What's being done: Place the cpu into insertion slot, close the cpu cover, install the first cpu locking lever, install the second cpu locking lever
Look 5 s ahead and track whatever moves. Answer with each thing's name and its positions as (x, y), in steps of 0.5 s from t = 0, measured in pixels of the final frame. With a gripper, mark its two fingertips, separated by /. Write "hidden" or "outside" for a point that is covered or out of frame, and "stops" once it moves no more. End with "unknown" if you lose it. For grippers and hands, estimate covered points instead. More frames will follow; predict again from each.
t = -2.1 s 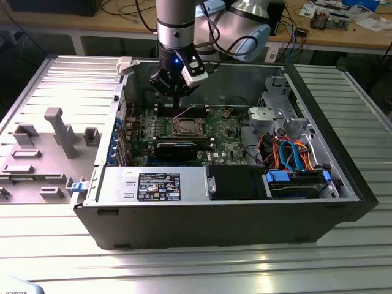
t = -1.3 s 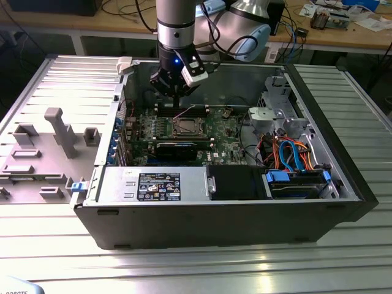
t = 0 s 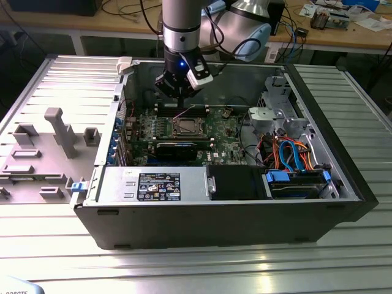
gripper: (181, 108)/(180, 108) (182, 109)/(182, 109) (184, 109)/(183, 109) (185, 109)/(185, 109) (187, 109)/(186, 109) (187, 110)/(187, 110) (188, 110)/(187, 110) (189, 110)/(188, 110) stops

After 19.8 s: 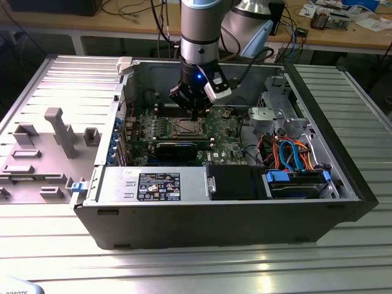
gripper: (194, 119)/(194, 119) (194, 119)/(194, 119) (195, 121)/(194, 121) (195, 120)/(194, 120) (195, 124)/(195, 124) (194, 125)/(194, 125) stops

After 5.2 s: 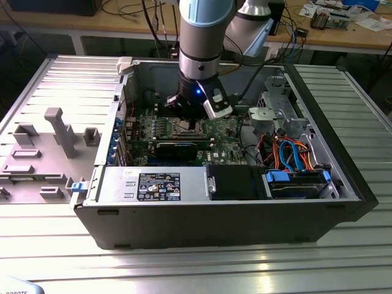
gripper: (193, 128)/(192, 128) (186, 130)/(186, 130) (183, 132)/(183, 132) (180, 133)/(180, 133) (178, 134)/(177, 134) (177, 134)/(176, 134) (176, 135)/(176, 135) (175, 135)/(174, 135) stops

